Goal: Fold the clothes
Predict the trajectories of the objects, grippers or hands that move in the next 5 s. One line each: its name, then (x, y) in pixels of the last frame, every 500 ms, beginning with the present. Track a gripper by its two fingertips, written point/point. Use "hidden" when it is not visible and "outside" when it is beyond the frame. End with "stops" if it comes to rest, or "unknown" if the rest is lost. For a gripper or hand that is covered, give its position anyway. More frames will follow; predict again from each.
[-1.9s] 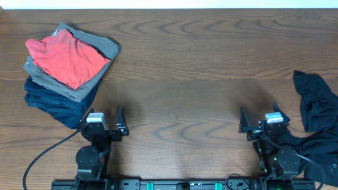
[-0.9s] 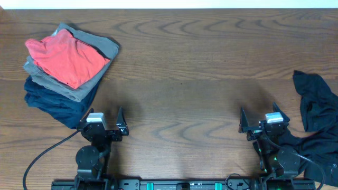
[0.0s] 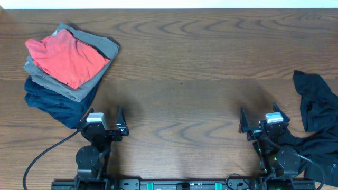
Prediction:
black polo shirt: (315, 134) (315, 134) (315, 134) (315, 134) (315, 134) (315, 134) (313, 132) (298, 119) (268, 109) (250, 103) (250, 103)
robot's left gripper: (94, 109)/(121, 108) (94, 109)/(121, 108) (100, 110)/(126, 110) (105, 121)/(131, 119) (108, 123)/(133, 119) (108, 123)/(133, 119) (108, 123)/(133, 119) (108, 118)/(133, 114) (110, 113)/(134, 110) (118, 108)/(140, 103) (153, 108)/(173, 105)
robot's right gripper: (242, 108)/(271, 103) (242, 108)/(271, 103) (241, 108)/(268, 105) (248, 119)/(276, 122) (261, 133)/(285, 149) (263, 138)/(278, 151) (268, 141)/(268, 141) (229, 103)/(229, 103) (188, 84)/(195, 81) (198, 98)/(219, 97) (243, 108)/(266, 117)

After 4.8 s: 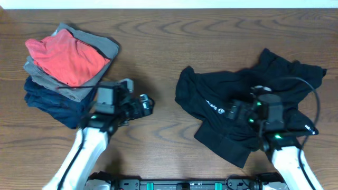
black polo shirt: (250, 103) (250, 103) (250, 103) (221, 94) (199, 87) (199, 87) (190, 89) (185, 90) stops
robot's left gripper: (136, 107)/(156, 102) (164, 107)/(185, 107) (187, 101)/(191, 100) (151, 72)/(151, 72) (128, 98)/(148, 89) (148, 125)/(169, 118) (127, 122)/(128, 122) (116, 127)/(139, 117) (154, 145)/(177, 139) (173, 148)/(181, 145) (144, 140)/(144, 139)
robot's right gripper: (231, 102)/(253, 108) (247, 113)/(271, 123) (247, 116)/(270, 125) (248, 118)/(270, 126) (248, 117)/(271, 127) (249, 118)/(272, 128) (249, 118)/(272, 128) (249, 118)/(273, 128) (250, 118)/(274, 128) (250, 118)/(274, 128) (251, 115)/(270, 124)

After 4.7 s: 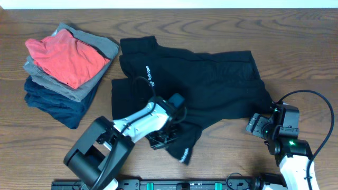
black polo shirt: (184, 91) (183, 92) (183, 92) (182, 92) (186, 88) (191, 81) (193, 78) (193, 79) (194, 77) stops
robot's left gripper: (165, 148)/(165, 148) (133, 134)/(134, 134) (133, 133)/(134, 133) (134, 132)/(135, 131) (136, 127)/(137, 127) (144, 108)/(145, 107) stops
robot's right gripper: (252, 118)/(273, 127) (251, 100)/(265, 106) (246, 92)/(258, 97) (243, 81)/(250, 82) (268, 63)/(268, 63) (264, 80)/(286, 91) (255, 94)/(276, 105) (255, 80)/(273, 89) (264, 50)/(266, 51) (252, 73)/(271, 85) (264, 84)/(279, 97)

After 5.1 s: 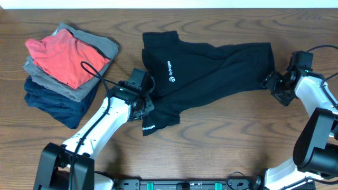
black polo shirt: (194, 75) (194, 75) (194, 75) (194, 75) (194, 75) (194, 75) (194, 75) (196, 77) (200, 79) (207, 82) (215, 86)
robot's left gripper: (143, 110)/(144, 110) (143, 110)/(144, 110) (143, 110)/(144, 110) (143, 110)/(144, 110) (143, 110)/(144, 110) (143, 110)/(144, 110) (143, 110)/(144, 110) (143, 110)/(144, 110) (142, 96)/(142, 96) (125, 72)/(126, 72) (124, 42)/(125, 42)
robot's right gripper: (263, 84)/(277, 97) (259, 82)/(270, 94) (252, 83)/(264, 93) (257, 86)/(270, 96) (259, 89)/(272, 98) (254, 86)/(268, 95) (256, 84)/(265, 89) (263, 95)/(263, 95) (285, 104)/(285, 104) (326, 82)/(326, 82) outside

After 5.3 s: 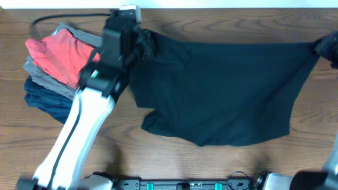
black polo shirt: (220, 89) (225, 43) (231, 36) (241, 67) (241, 67) (242, 67) (231, 68) (213, 70) stops
robot's left gripper: (146, 32)/(146, 32) outside (127, 25)/(128, 25) (128, 49)/(129, 49) (161, 66)/(179, 66) (174, 78)/(189, 77) (164, 67)/(164, 67) (126, 68)/(139, 60) (158, 93)/(173, 91) (173, 95)/(177, 94) (153, 97)/(154, 97)
robot's right gripper: (325, 36)/(325, 36) outside outside (334, 66)/(334, 66) (333, 67)/(333, 67) (334, 67)/(334, 67) (326, 73)/(326, 73) (305, 88)/(305, 88) (305, 89)/(305, 89) (305, 88)/(305, 88) (302, 93)/(302, 93)

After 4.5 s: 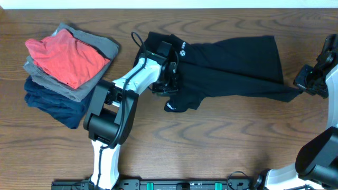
black polo shirt: (213, 70) (211, 70) (199, 77) (208, 90) (207, 72) (209, 39) (219, 19) (208, 58) (215, 82) stops
robot's left gripper: (173, 95)/(177, 94) (153, 97)/(154, 97) (131, 58)/(132, 58) (121, 53)/(121, 53) (142, 39)/(142, 38) outside (128, 8)/(128, 8) (141, 82)/(142, 81) (146, 130)/(147, 130) (147, 119)/(148, 119) (150, 95)/(151, 95)
robot's right gripper: (305, 88)/(305, 88) (302, 93)/(302, 93) (314, 77)/(314, 77) outside (308, 33)/(308, 33) outside (337, 12)/(337, 12) (314, 91)/(314, 91) (310, 125)/(310, 125) (309, 120)/(309, 120) (300, 105)/(300, 105)

